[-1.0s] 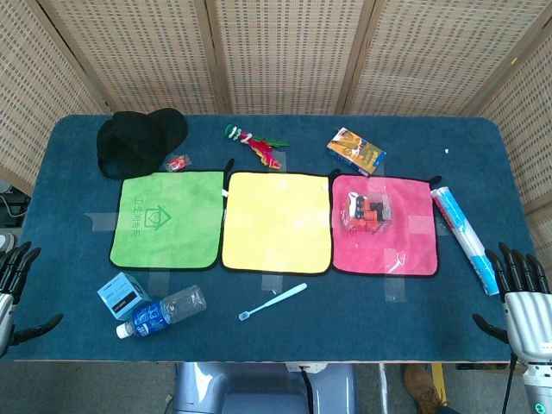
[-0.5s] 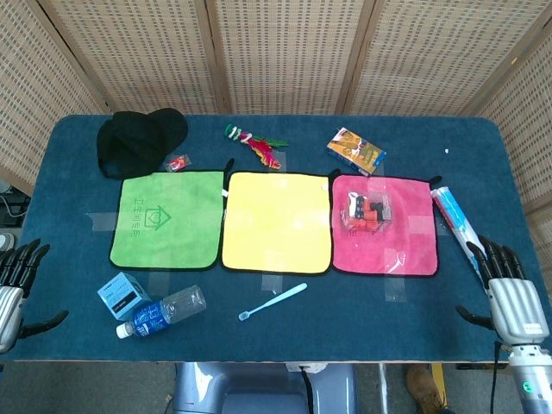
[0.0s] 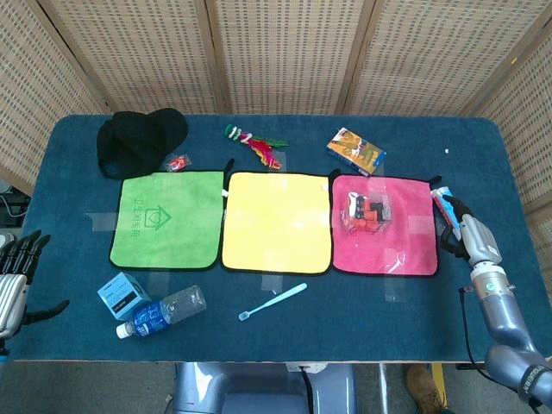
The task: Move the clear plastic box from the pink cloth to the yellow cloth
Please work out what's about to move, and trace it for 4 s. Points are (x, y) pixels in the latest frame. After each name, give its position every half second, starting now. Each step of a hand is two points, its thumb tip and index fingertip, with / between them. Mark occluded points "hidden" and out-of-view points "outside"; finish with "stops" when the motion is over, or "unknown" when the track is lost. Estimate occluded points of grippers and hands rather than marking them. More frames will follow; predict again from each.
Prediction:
clear plastic box with red and black pieces: (367, 211) (365, 212) (360, 212) (331, 217) (312, 219) (295, 222) (285, 225) (267, 230) (268, 229)
right robot hand: (448, 228)/(443, 197) (419, 220)/(413, 194) (389, 219)/(382, 197) (362, 219)/(352, 198) (341, 219)/(331, 198) (322, 219)/(312, 199) (309, 220)/(298, 199) (290, 223)/(279, 204) (289, 219)/(290, 183)

